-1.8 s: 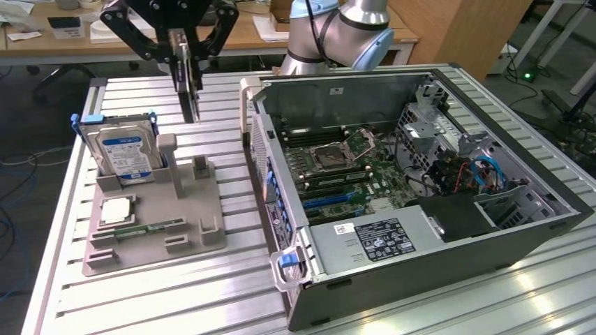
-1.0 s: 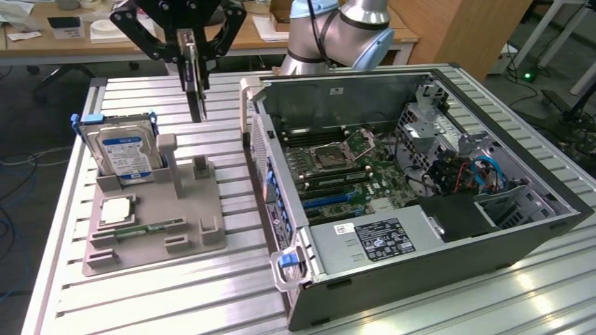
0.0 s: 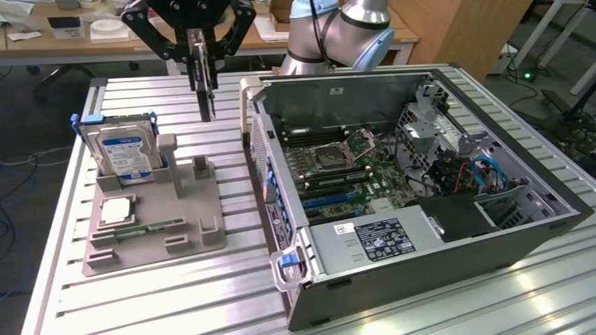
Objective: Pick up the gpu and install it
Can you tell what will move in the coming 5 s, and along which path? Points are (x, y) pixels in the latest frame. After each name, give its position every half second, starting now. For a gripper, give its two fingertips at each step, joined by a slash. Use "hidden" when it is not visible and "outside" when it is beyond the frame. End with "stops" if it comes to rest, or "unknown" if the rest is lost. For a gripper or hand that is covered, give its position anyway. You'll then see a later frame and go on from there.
graphics card: (202, 79) (207, 79) (211, 78) (216, 78) (221, 78) (225, 77) (230, 77) (235, 77) (239, 77) (244, 76) (248, 76)
gripper: (212, 87)/(196, 88) (216, 87)/(201, 88) (220, 86)/(205, 88) (224, 86)/(209, 87) (229, 86)/(214, 87) (233, 86)/(218, 87) (237, 85)/(222, 87) (242, 85)/(227, 86) (246, 85)/(231, 86) (250, 85)/(235, 86) (253, 84)/(239, 86)

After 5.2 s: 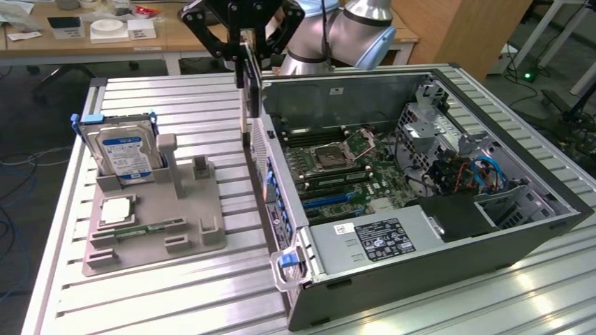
graphics card: (250, 76) (254, 76) (259, 76) (264, 76) (269, 75) (273, 75) (277, 75) (281, 74) (285, 74) (288, 74) (292, 74)
gripper: (255, 84)/(241, 86) (259, 84)/(245, 85) (264, 84)/(250, 85) (268, 84)/(254, 85) (272, 83)/(258, 84) (275, 83)/(262, 84) (279, 83)/(266, 84) (282, 83)/(269, 84) (286, 83)/(273, 84) (289, 82)/(276, 83) (293, 82)/(280, 83)

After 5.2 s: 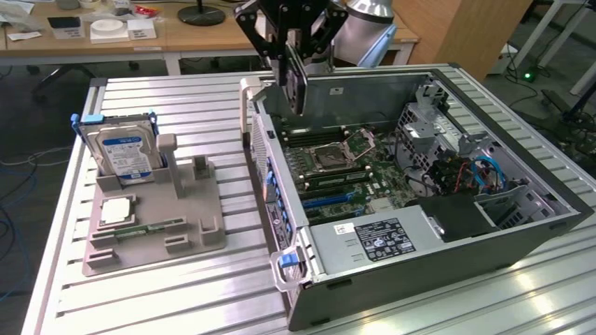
graphics card: (293, 73) (297, 73) (301, 73) (305, 73) (309, 73) (313, 73) (318, 73) (322, 73) (327, 73) (331, 73) (335, 73)
gripper: (294, 82)/(281, 83) (298, 82)/(285, 83) (301, 82)/(288, 83) (304, 82)/(291, 83) (308, 82)/(295, 83) (312, 81)/(299, 82) (316, 81)/(303, 82) (320, 81)/(307, 82) (323, 81)/(311, 82) (327, 81)/(315, 82) (331, 81)/(318, 82)

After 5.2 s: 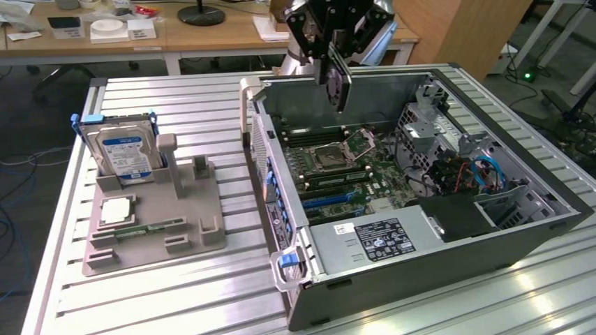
graphics card: (336, 73) (340, 72) (344, 72) (348, 72) (353, 71) (359, 71) (364, 71) (371, 70) (378, 70) (386, 69) (395, 69)
gripper: (332, 81)/(320, 82) (336, 80)/(323, 81) (340, 80)/(327, 81) (343, 80)/(331, 81) (348, 80)/(337, 81) (354, 79)/(342, 80) (358, 79)/(346, 80) (364, 79)/(353, 80) (372, 78)/(361, 79) (382, 78)/(370, 79) (391, 78)/(379, 78)

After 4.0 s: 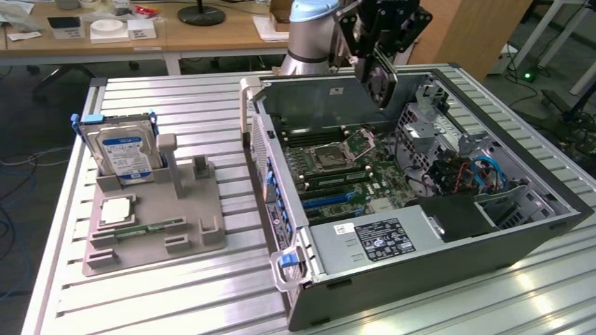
graphics card: (378, 70) (386, 69) (395, 69) (402, 69) (404, 69) (407, 68) stops
gripper: (372, 78)/(361, 79) (382, 78)/(370, 79) (391, 78)/(379, 78) (398, 77)/(388, 78) (406, 77)/(396, 78) stops

